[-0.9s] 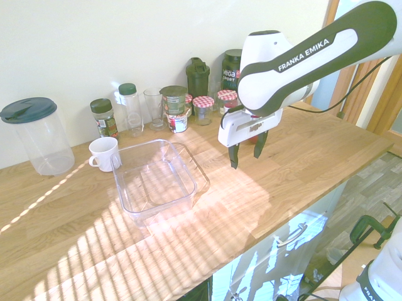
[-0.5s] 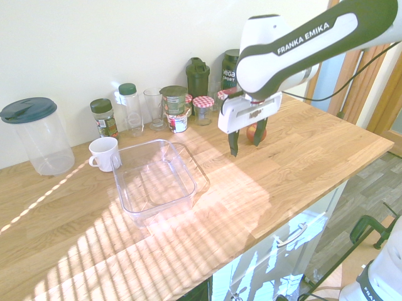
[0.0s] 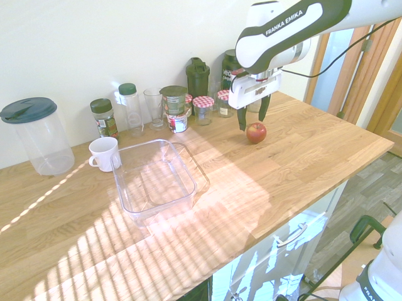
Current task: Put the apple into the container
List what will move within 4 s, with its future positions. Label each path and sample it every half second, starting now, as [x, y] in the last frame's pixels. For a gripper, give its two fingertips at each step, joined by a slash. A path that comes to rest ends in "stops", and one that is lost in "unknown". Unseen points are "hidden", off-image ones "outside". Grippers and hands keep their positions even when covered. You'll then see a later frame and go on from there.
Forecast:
red apple: [256, 133] [256, 133] [256, 133] [255, 132] [240, 121] [194, 117] [155, 150] [157, 161] [160, 170]
robot gripper: [243, 130]/[261, 120] [249, 136]/[266, 126] [250, 140]/[266, 130] [251, 140]/[266, 131] [238, 127]/[251, 119] [190, 124]/[206, 116] [148, 159]/[169, 147] [149, 170]/[170, 157] [150, 179]/[171, 165]

